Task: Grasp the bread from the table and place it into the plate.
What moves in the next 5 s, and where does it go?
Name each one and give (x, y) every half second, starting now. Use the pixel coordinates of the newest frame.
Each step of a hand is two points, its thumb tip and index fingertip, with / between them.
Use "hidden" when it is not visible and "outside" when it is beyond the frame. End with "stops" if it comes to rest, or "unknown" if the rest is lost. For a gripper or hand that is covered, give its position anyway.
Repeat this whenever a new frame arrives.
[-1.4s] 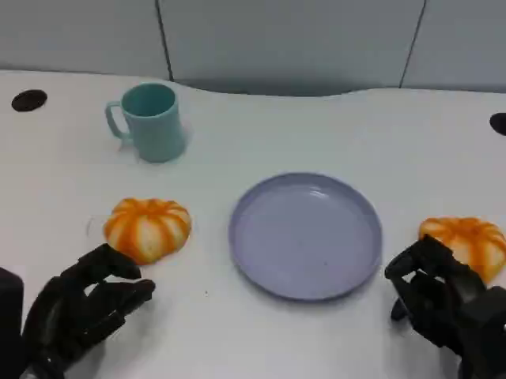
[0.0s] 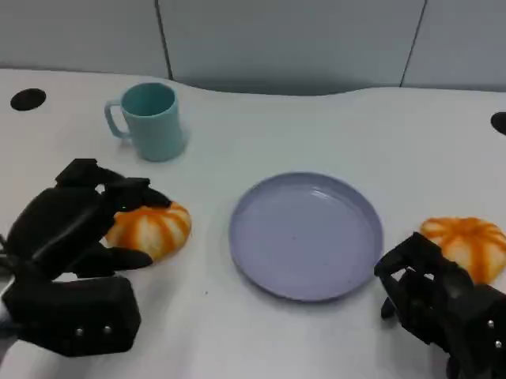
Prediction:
orange striped bread bun: (147, 230) (147, 230) (147, 230) (147, 230) (147, 230) (156, 219) (202, 166) (279, 168) (312, 221) (309, 247) (313, 251)
left robot hand: (151, 261)/(170, 203) (153, 264)/(166, 203) (154, 268)/(161, 202) (162, 269)/(163, 205) (155, 261)/(161, 208) (167, 253)/(167, 200) (221, 201)/(205, 146) (289, 207)/(284, 150) (308, 244)/(326, 186) (270, 234)/(295, 171) (219, 197)/(245, 126)
right robot hand: (385, 316)/(377, 272) (385, 317)/(377, 272) (386, 317)/(377, 272) (390, 322)/(383, 277) (392, 327)/(385, 282) (391, 326)/(384, 281) (385, 322)/(377, 276) (381, 320)/(373, 275) (376, 320)/(366, 277) stops

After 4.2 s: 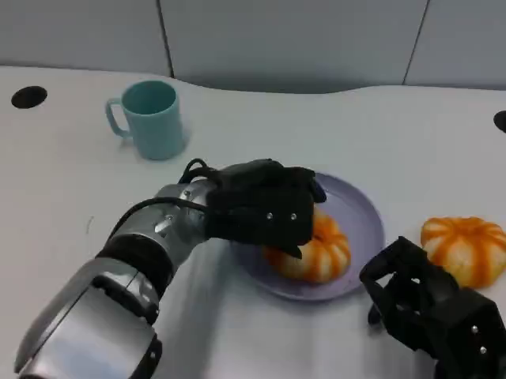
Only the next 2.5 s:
left robot hand: (300, 257)/(325, 198) (250, 219)/(275, 153) (199, 182)/(225, 108) (177, 210)/(191, 149) (161, 254)/(160, 211) (145, 298)/(130, 273)
right robot hand: (372, 321)/(363, 277) (375, 319)/(366, 276) (377, 318)/(369, 274) (384, 316)/(376, 272) (392, 314)/(385, 270) (400, 312)/(394, 268)

